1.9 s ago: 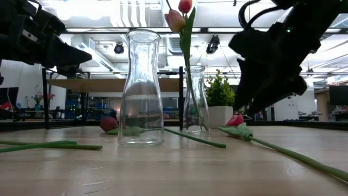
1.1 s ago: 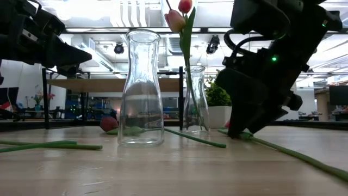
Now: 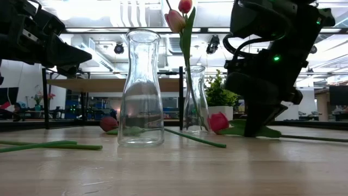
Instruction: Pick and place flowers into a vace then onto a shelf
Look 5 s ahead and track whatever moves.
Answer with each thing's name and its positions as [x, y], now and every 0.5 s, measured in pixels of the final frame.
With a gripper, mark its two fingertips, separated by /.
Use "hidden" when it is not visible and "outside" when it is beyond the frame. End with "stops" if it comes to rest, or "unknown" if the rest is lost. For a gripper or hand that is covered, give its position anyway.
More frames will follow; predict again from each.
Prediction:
bright red tulip: [276, 134] [283, 102] [276, 88] [253, 61] [232, 28] [221, 24] [210, 29] [200, 34] [196, 42] [197, 52] [200, 58]
robot's right gripper: [256, 137]/[256, 137] [261, 103]/[261, 103] [244, 74]/[244, 74] [225, 30]/[225, 30] outside outside outside outside [193, 2]/[193, 2] [188, 20]/[189, 20] [193, 20]/[195, 27]

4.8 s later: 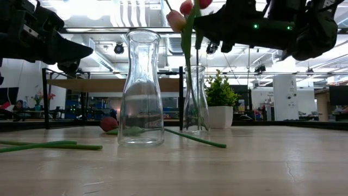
bright red tulip: [198, 59] [202, 58] [206, 57] stops
robot's left gripper: [90, 57]/[90, 57] [90, 57]/[90, 57] [90, 57]/[90, 57] [90, 57]/[90, 57] [90, 57]/[90, 57] [90, 57]/[90, 57] [90, 57]/[90, 57] [92, 60]/[91, 59] [97, 54]/[92, 39] [99, 63]/[98, 44] [103, 78]/[109, 63]
robot's right gripper: [191, 22]/[192, 26] [198, 28]/[200, 36] [224, 33]/[223, 43] [258, 25]/[247, 38] [270, 33]/[260, 44] [264, 48]/[257, 55] [265, 51]/[262, 56] [272, 37]/[268, 42] stops

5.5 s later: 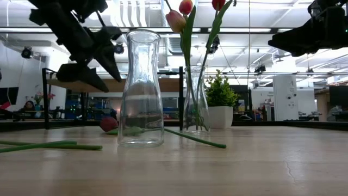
dark red tulip: [157, 130] [157, 130] [157, 130] [142, 131] [127, 132] [111, 133] [105, 126] [111, 95] [117, 51] [102, 18] [85, 12]
clear glass vase: [141, 89] [141, 89] [141, 89] [122, 87] [103, 84] [84, 82] [53, 81] [47, 81] stops
pale yellow tulip: [43, 145] [43, 145] [43, 145] [38, 148] [33, 150] [27, 153] [15, 159] [12, 161] stops
green flower stem: [36, 146] [36, 146] [36, 146] [33, 147] [29, 147] [26, 148] [25, 150] stops
robot's left gripper: [109, 89]/[120, 79] [101, 104]/[117, 93] [108, 119]/[125, 110] [113, 134]/[131, 127] [111, 136]/[118, 134] [110, 136]/[111, 136] [117, 122]/[117, 122] [131, 77]/[131, 76] [127, 26]/[127, 25] outside outside

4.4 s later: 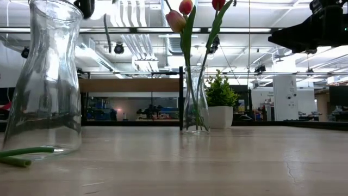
dark red tulip: [106, 19] [88, 13] [71, 7] [62, 20] [52, 44] [54, 59] [47, 58] stops
robot's left gripper: outside outside outside outside outside outside outside outside outside/[23, 40] outside outside

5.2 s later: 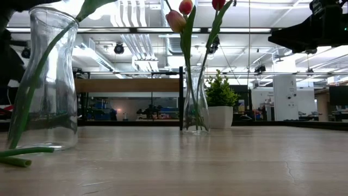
pale yellow tulip: [12, 161] [11, 158] [10, 156] [9, 156] [7, 139] [8, 131] [17, 113] [41, 49] [61, 5] [43, 4] [48, 18]
green flower stem: [25, 151] [25, 151] [25, 151] [25, 151] [20, 154] [18, 155] [21, 152] stops
robot's left gripper: outside outside outside outside outside outside outside [71, 45]/[71, 45] outside outside outside

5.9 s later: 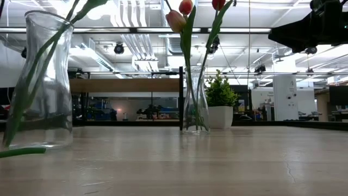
pale yellow tulip: [56, 44] [57, 48] [58, 52] [54, 57] stops

